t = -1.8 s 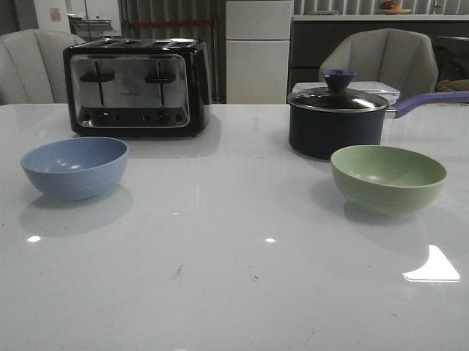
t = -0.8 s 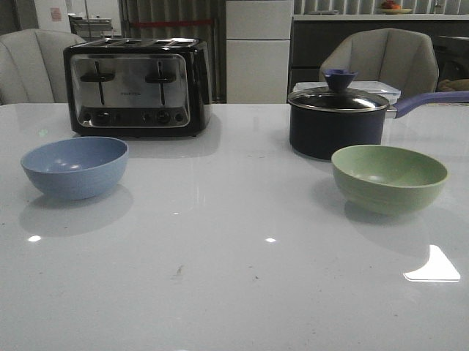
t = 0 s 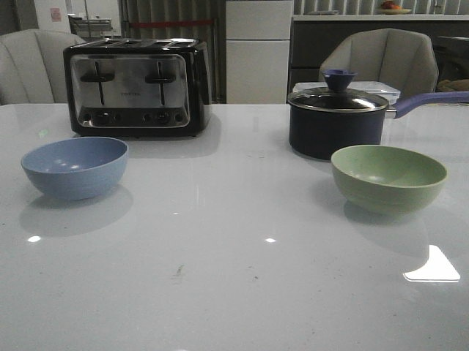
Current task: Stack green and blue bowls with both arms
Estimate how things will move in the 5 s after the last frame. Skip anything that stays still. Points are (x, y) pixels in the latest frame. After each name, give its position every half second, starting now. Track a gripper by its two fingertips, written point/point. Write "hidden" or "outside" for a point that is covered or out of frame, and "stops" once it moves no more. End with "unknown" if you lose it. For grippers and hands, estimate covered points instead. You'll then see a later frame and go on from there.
green bowl: (388, 180) (388, 180) (388, 180) (390, 180) (392, 179) (393, 179) (365, 163) (270, 174) (238, 201) (229, 222) (228, 224)
robot's right gripper: outside outside outside outside (431, 168)/outside (428, 184)/(456, 189) (432, 184)/(447, 187) (299, 167)/(312, 165) (269, 214)/(282, 211) (254, 164)/(286, 158) (311, 66)/(349, 60)

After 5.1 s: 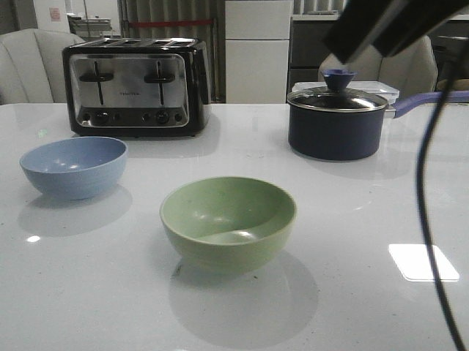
blue bowl: (74, 167) (74, 167) (74, 167) (74, 167) (71, 157) (94, 126) (162, 81) (217, 140) (231, 199) (227, 205) (227, 205)
robot's left gripper: outside outside outside/(35, 122) (23, 165)/(60, 167) (41, 172)/(51, 173) (35, 98)/(45, 99) (123, 67)/(133, 68) (179, 135)/(188, 136) (187, 182)/(200, 185) (166, 110)/(196, 114) outside
robot's right gripper: (335, 67)/(373, 60) (427, 73)/(463, 63) (428, 76)/(464, 65) stops

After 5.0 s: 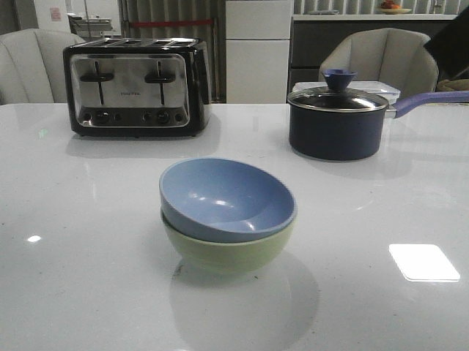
robot's right gripper: (431, 75)/(467, 64) outside outside outside outside outside outside outside outside outside outside

